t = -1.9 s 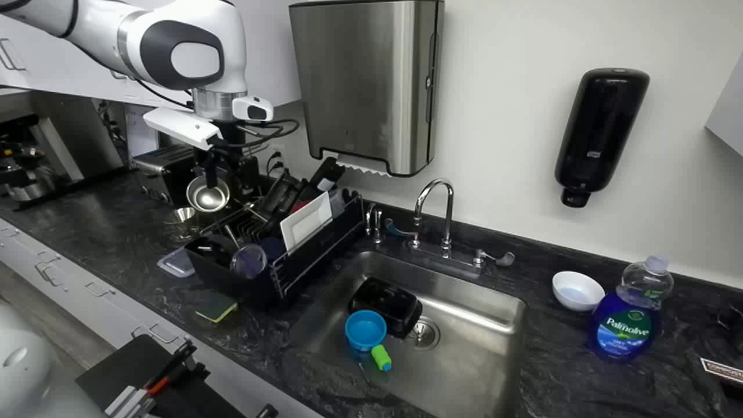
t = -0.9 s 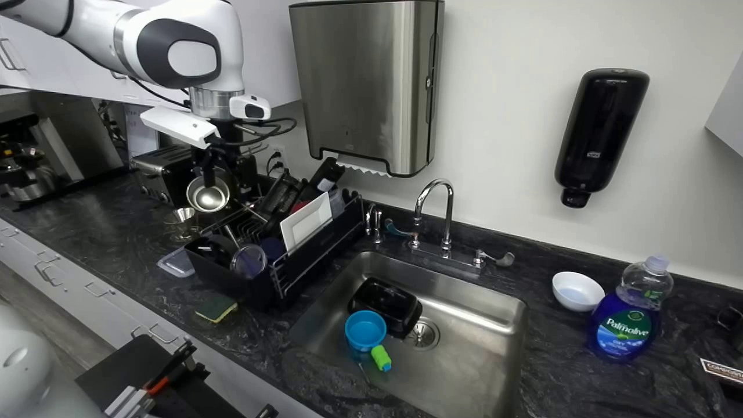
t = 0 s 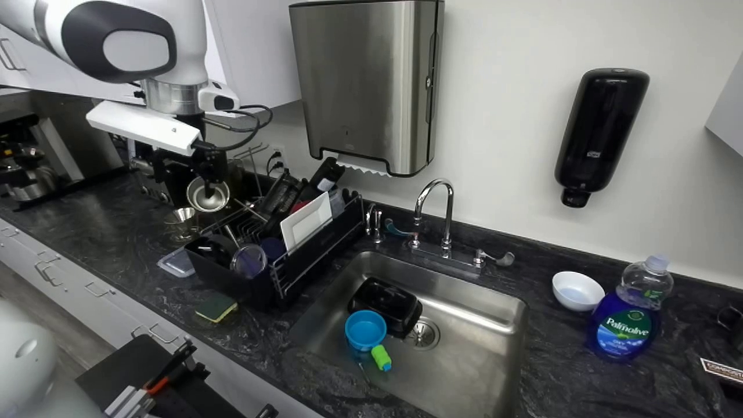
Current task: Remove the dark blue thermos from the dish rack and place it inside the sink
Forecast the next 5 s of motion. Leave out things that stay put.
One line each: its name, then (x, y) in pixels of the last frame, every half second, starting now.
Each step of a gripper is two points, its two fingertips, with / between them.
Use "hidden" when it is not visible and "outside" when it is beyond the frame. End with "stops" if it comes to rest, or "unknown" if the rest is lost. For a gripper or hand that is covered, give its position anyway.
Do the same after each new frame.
gripper: (211, 195)/(166, 183) (225, 214)/(179, 204) (226, 209)/(180, 199) (226, 209)/(180, 199) (207, 194)/(160, 182) (194, 171)/(145, 157) (204, 177)/(157, 167) (202, 188)/(156, 179) (205, 202)/(160, 196) (204, 201)/(160, 198) (205, 194)/(161, 195)

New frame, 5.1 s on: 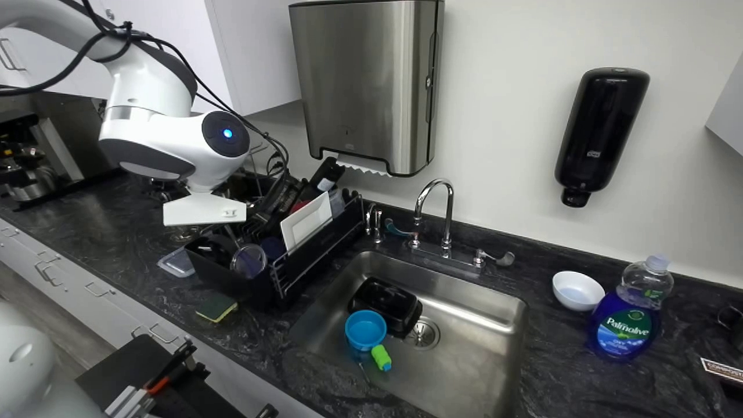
dark blue steel thermos: (209, 192) (209, 192) (209, 192) (209, 192) (209, 192) (209, 192) (210, 192) (210, 191) (204, 188) (196, 177) (200, 168)
gripper: (205, 194)/(161, 195) (207, 191)/(164, 195) (207, 196)/(166, 202) (208, 198)/(167, 205) (209, 199)/(169, 206) (199, 202)/(180, 206) (193, 202)/(190, 203) (192, 202)/(189, 202) (182, 198)/(179, 199) (167, 185)/(163, 185) (177, 180)/(174, 180)

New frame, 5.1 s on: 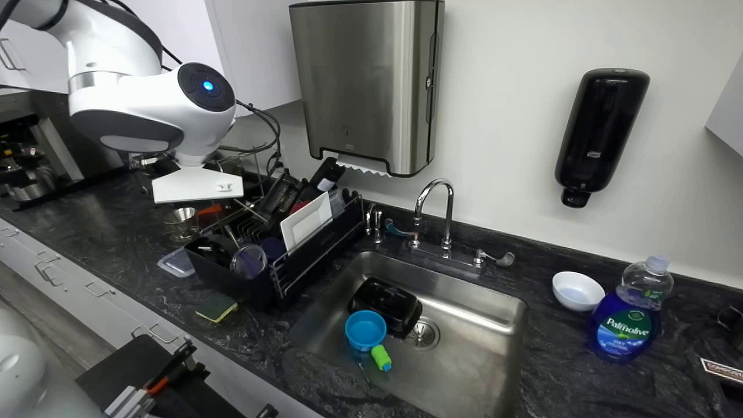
dark blue steel thermos: (202, 167) (228, 177) (258, 196) (293, 229) (319, 254) (341, 266) (342, 264) (342, 265) (354, 271) (404, 286) (435, 310)
gripper: (180, 180)/(176, 181) (197, 190)/(193, 190) (227, 213)/(223, 213) (271, 238)/(267, 238) (300, 263)/(297, 263) (323, 273)/(319, 272) (323, 269)/(319, 269) (323, 270)/(320, 269) (336, 275)/(332, 275) (385, 285)/(382, 284) (421, 302)/(418, 301)

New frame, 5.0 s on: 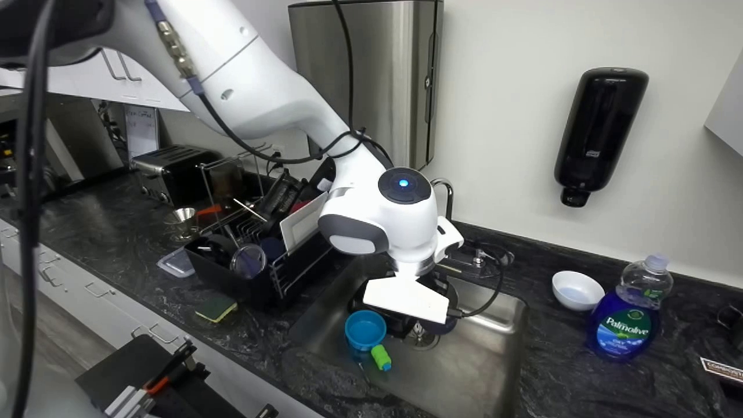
dark blue steel thermos: (435, 310) (449, 336) (450, 354) (447, 365) (446, 365) (453, 367) stops
gripper: (421, 302)/(418, 301) (433, 327)/(430, 326) (435, 346)/(432, 345) (430, 351)/(427, 350) (431, 352)/(428, 352) (438, 355)/(436, 354) (443, 358)/(440, 358) (437, 361)/(434, 360) (443, 361)/(433, 358) (458, 343)/(430, 337) (455, 308)/(418, 300)

